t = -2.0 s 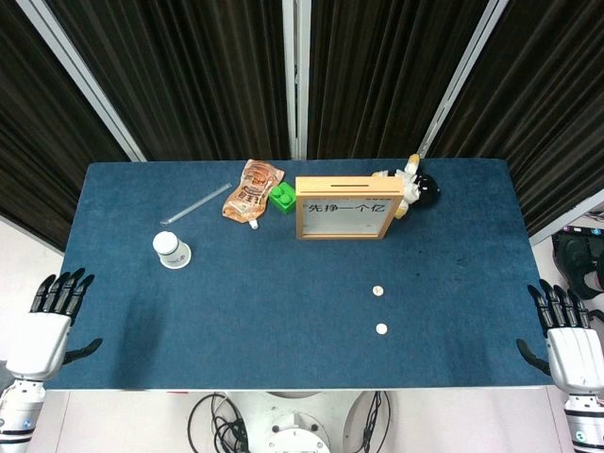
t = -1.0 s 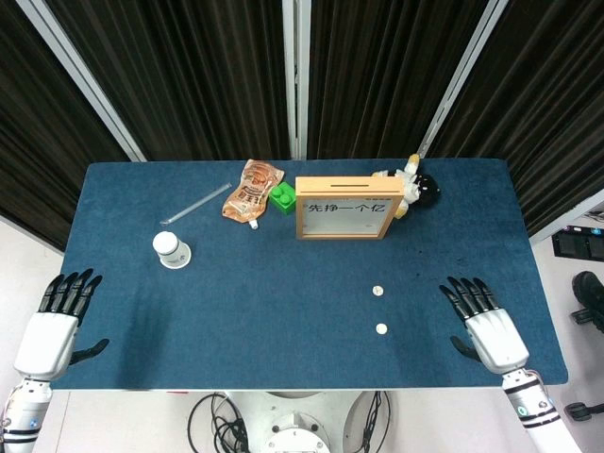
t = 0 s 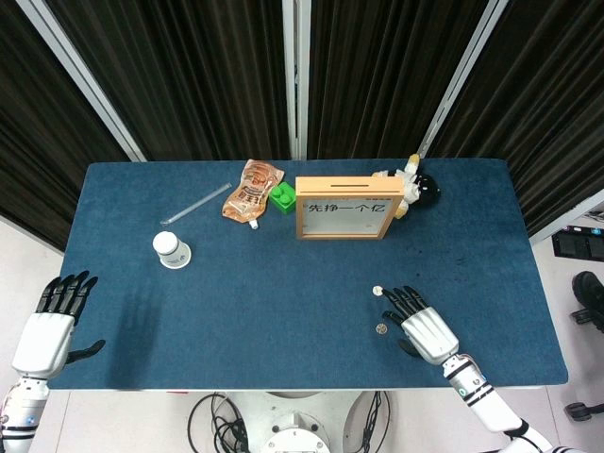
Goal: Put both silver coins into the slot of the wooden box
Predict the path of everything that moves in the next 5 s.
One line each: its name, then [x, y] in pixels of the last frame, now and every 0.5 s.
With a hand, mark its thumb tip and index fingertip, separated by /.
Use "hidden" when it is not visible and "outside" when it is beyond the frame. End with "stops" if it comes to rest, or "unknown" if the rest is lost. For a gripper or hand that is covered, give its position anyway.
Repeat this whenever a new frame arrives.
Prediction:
silver coin: [381, 328] [381, 328] [381, 328] [381, 328] [381, 329] [381, 331] [380, 332] [379, 332] [380, 323] [380, 279] [369, 223]
right hand: [398, 340]/[382, 316] [393, 339]/[377, 321] [392, 338]/[378, 323] [390, 336]/[380, 326] [387, 335]/[379, 326] [385, 336]/[375, 323] [383, 336]/[374, 324] [381, 335]/[377, 328] [382, 326]/[380, 320] [384, 283]/[381, 277] [372, 227]/[370, 220]

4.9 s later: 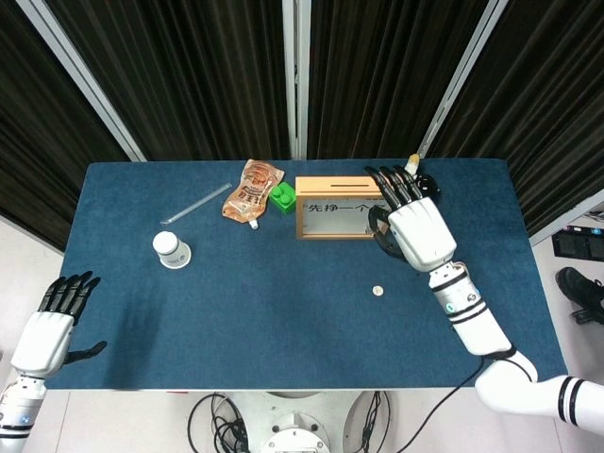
silver coin: [371, 230] [362, 195] [355, 186] [351, 186] [351, 186] [351, 187] hidden [335, 223] stops
left hand: [106, 342]/[100, 278] [102, 344]/[94, 278] [100, 344]/[91, 279] [98, 344]/[89, 279] [96, 344]/[86, 278] stops
right hand: [374, 234]/[372, 227] [365, 198]/[364, 193] [355, 188]/[355, 182] [351, 187]/[351, 182] [351, 188]/[351, 182] [351, 188]/[351, 183] [349, 189]/[347, 182] [345, 186]/[342, 146] [381, 216]/[371, 164] [431, 268]/[424, 223] [434, 302]/[419, 260]

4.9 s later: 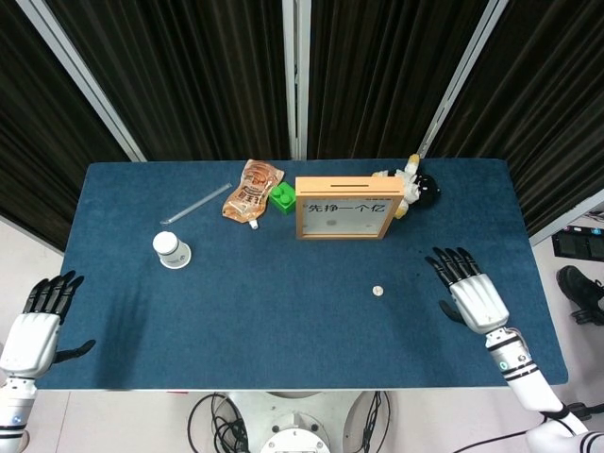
right hand: [441, 302]/[426, 258] [409, 304]/[394, 271] [390, 303]/[376, 279] [387, 300]/[376, 282] [385, 299]/[376, 284] [384, 299]/[377, 287] [383, 297]/[377, 288] [382, 295]/[377, 287] [380, 293]/[375, 284] [379, 293]/[373, 282] [380, 292]/[377, 286]

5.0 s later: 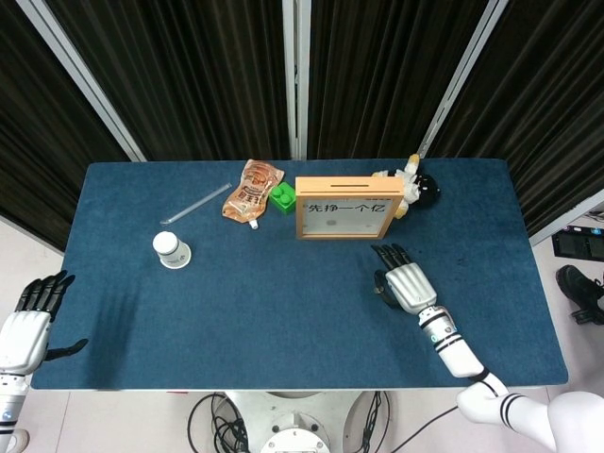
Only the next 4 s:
silver coin: [377, 290] [378, 288] [384, 273] [379, 236] [365, 189] [361, 180] [359, 186] [350, 203] [338, 226]
left hand: [88, 340]/[75, 276] [87, 339]/[74, 276] [91, 342]/[80, 277] stops
right hand: [380, 292]/[377, 286] [380, 291]/[378, 285] [387, 277]/[386, 270] [381, 239]/[380, 233] [367, 192]/[366, 186] [363, 182]/[362, 177] [360, 188]/[359, 182] [359, 188]/[357, 167] [359, 187]/[357, 143]

